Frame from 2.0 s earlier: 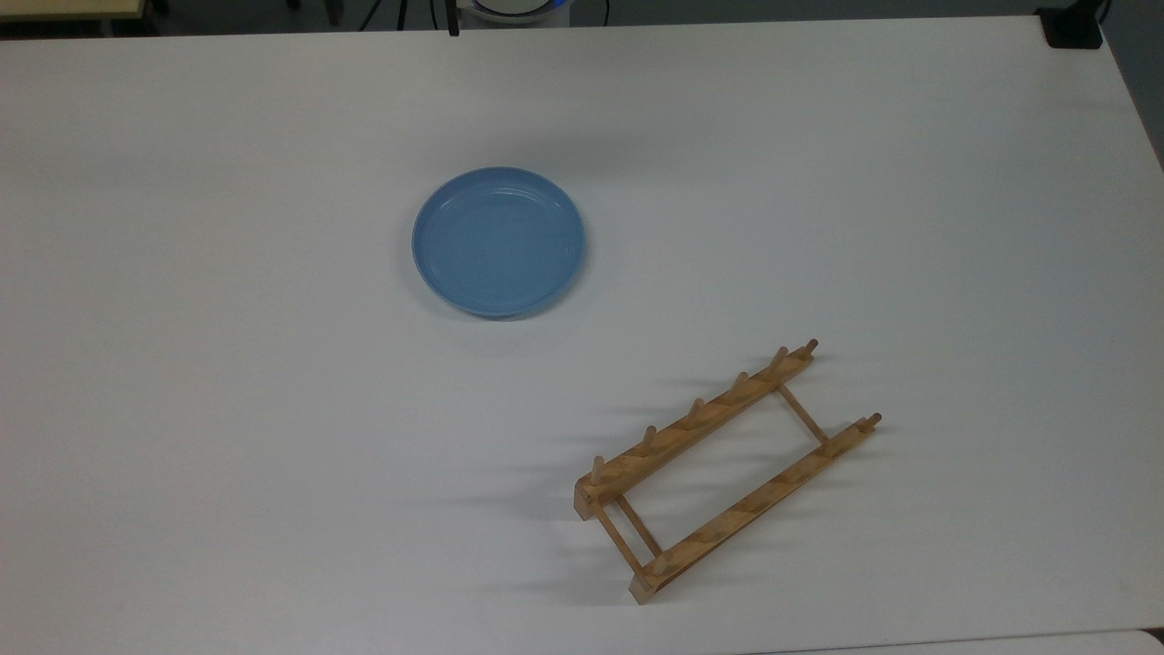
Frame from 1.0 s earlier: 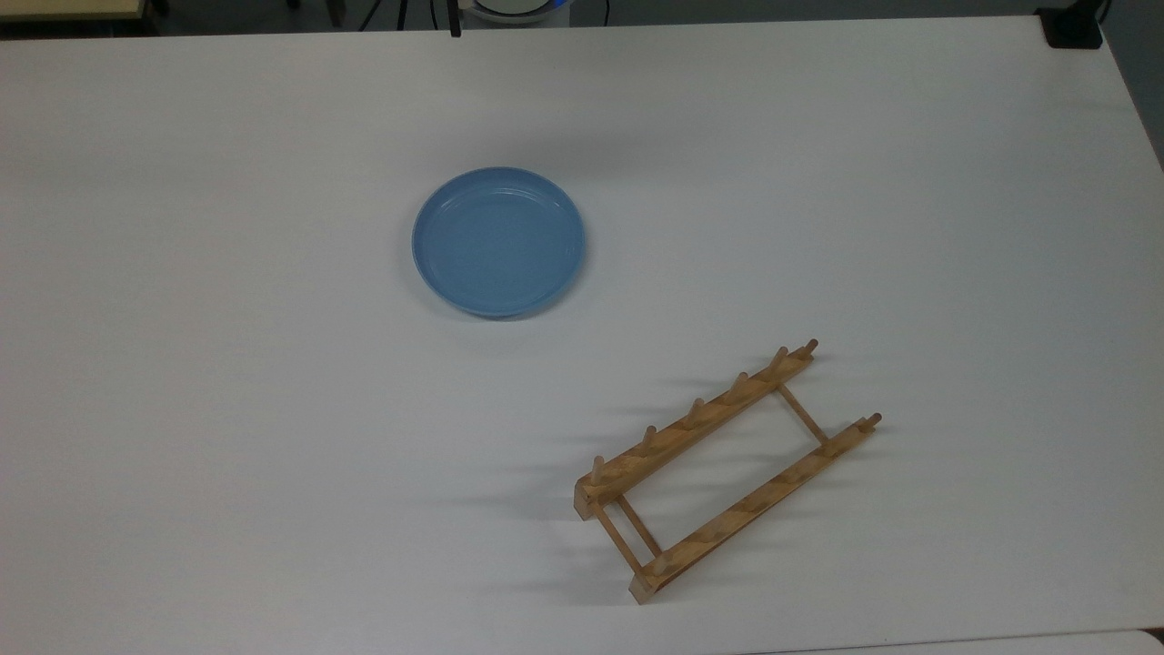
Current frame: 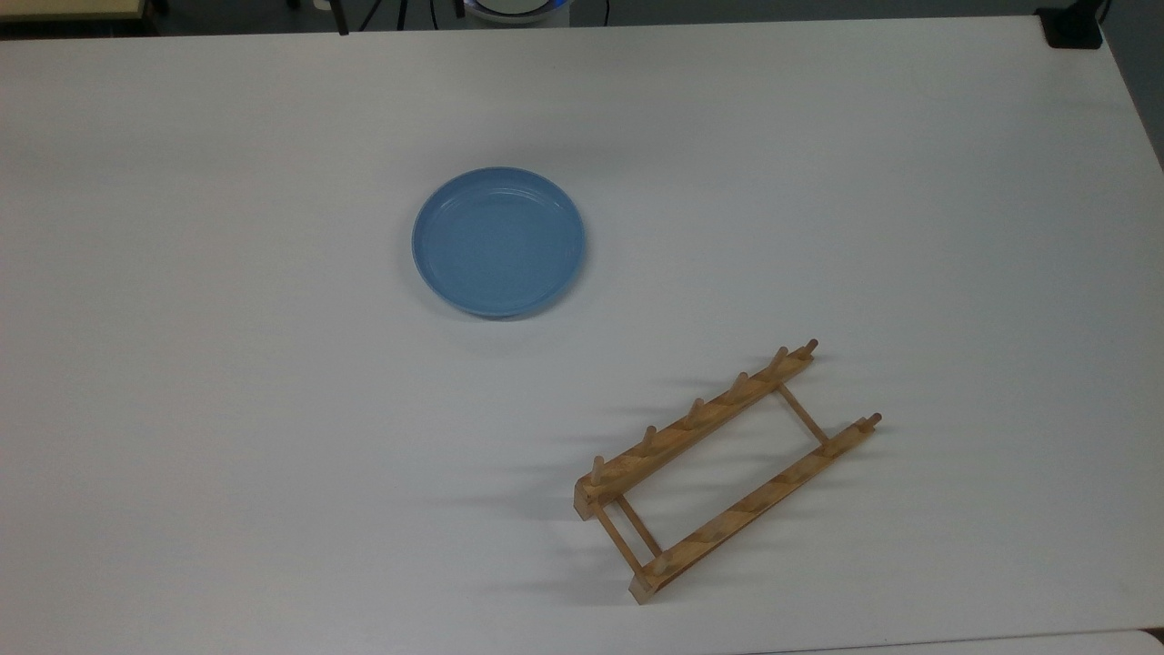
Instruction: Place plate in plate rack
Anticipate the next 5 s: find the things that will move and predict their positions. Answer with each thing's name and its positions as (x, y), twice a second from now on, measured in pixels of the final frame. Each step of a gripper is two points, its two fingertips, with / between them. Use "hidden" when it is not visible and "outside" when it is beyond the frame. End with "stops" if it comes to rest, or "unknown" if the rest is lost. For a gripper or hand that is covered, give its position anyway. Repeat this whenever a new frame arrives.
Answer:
blue plate: (498, 242) (498, 242) (498, 242) (498, 242) (498, 242) (489, 238) (476, 245) (480, 259) (475, 271) (516, 261) (591, 280)
gripper: (349, 30)/(453, 16) (360, 39)/(458, 20) (361, 135)/(448, 118) (359, 199)/(439, 186) (358, 234)/(433, 228) (369, 254)/(434, 255) (399, 260)/(416, 261) (399, 263)/(412, 263) (379, 250)/(384, 250) (407, 207)/(413, 208) (487, 198)/(493, 200)

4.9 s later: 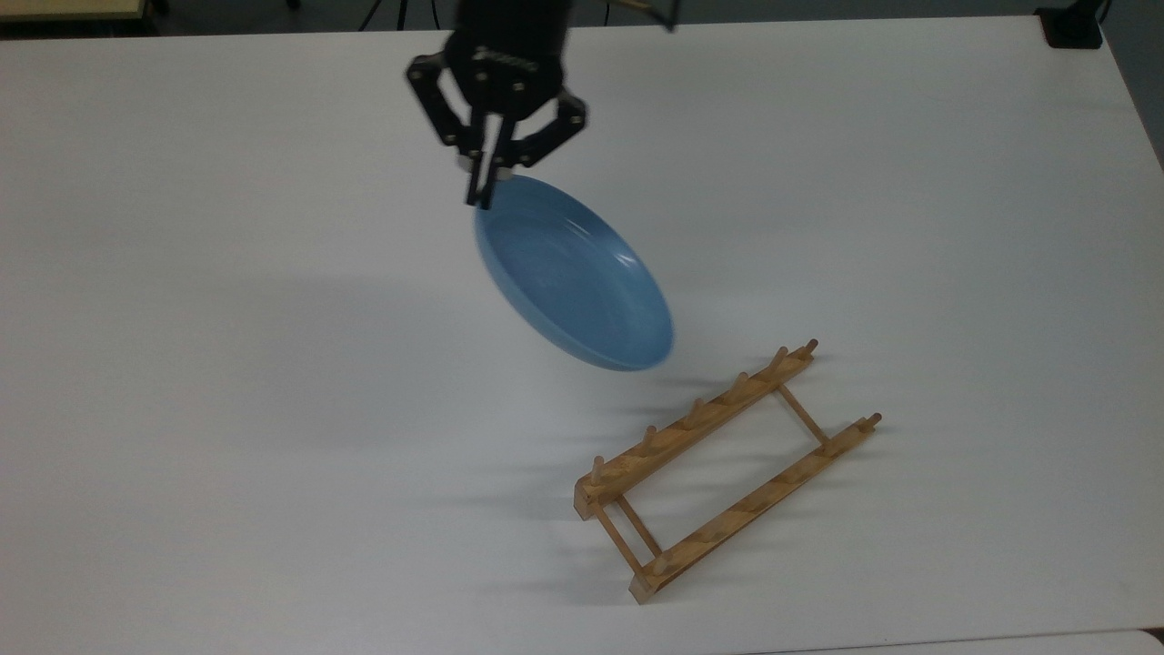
blue plate: (573, 273) (665, 313) (745, 370) (778, 406) (777, 417) (767, 427) (756, 425) stops
gripper: (465, 199)/(472, 201) (572, 209)/(578, 212) (674, 277)/(679, 280) (685, 321)/(691, 324) (692, 324)/(697, 327) (687, 342)/(692, 345) (668, 336)/(708, 362) (648, 285)/(732, 344) (675, 180)/(767, 233) (625, 38)/(720, 83) outside

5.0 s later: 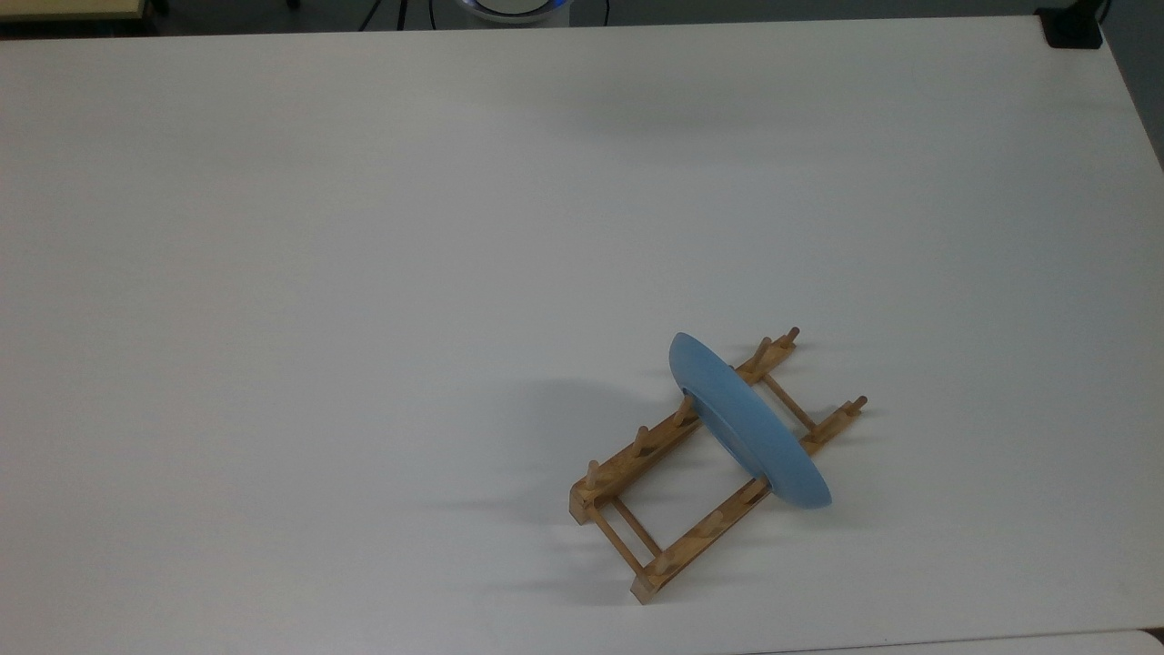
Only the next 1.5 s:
gripper: outside outside outside outside/(463, 2)

